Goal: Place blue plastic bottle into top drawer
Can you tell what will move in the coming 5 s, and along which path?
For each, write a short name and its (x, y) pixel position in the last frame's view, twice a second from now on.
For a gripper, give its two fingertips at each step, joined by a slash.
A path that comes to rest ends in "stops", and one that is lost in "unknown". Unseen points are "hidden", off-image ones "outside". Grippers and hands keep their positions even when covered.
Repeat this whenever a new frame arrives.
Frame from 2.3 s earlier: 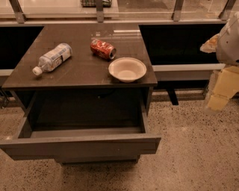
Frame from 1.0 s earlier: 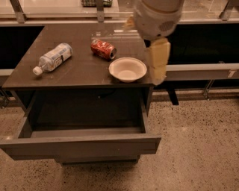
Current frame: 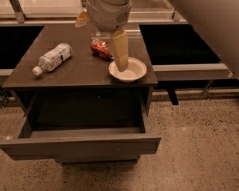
clear plastic bottle with blue label: (54, 59) (54, 59) (54, 59) (54, 59) (54, 59) (53, 58) (51, 57) (51, 57) (51, 57) (51, 52) (56, 43)
robot gripper with yellow fingers: (77, 25)/(122, 70) (55, 27)/(105, 61) (33, 28)/(88, 52) (16, 40)/(71, 58) (14, 49)/(65, 64) (28, 57)/(57, 68) (37, 60)/(54, 68) (38, 60)/(54, 68) (38, 60)/(54, 68) (37, 54)/(53, 65) (40, 42)/(55, 57)

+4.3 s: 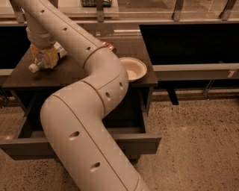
clear plastic bottle with blue label: (50, 55) (54, 46) (56, 44) (54, 49) (54, 64) (54, 86) (53, 107) (58, 105) (53, 100) (61, 103) (69, 107)
robot gripper with yellow fingers: (36, 58)/(52, 67) (39, 46)/(54, 59) (40, 42)/(55, 57) (38, 43)/(50, 61) (38, 56)/(46, 75) (40, 74)/(43, 95) (42, 93)/(39, 115) (48, 90)/(44, 111) (43, 85)/(40, 105) (53, 90)/(49, 107) (62, 94)/(57, 109)

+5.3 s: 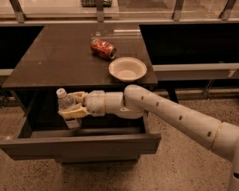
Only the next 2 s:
clear plastic bottle with blue label: (70, 110) (71, 115) (72, 117) (71, 117) (70, 115)
robot gripper with yellow fingers: (64, 97)/(59, 113) (66, 102)/(61, 117) (68, 104)/(63, 119) (66, 103)/(62, 118) (65, 101)/(61, 117)

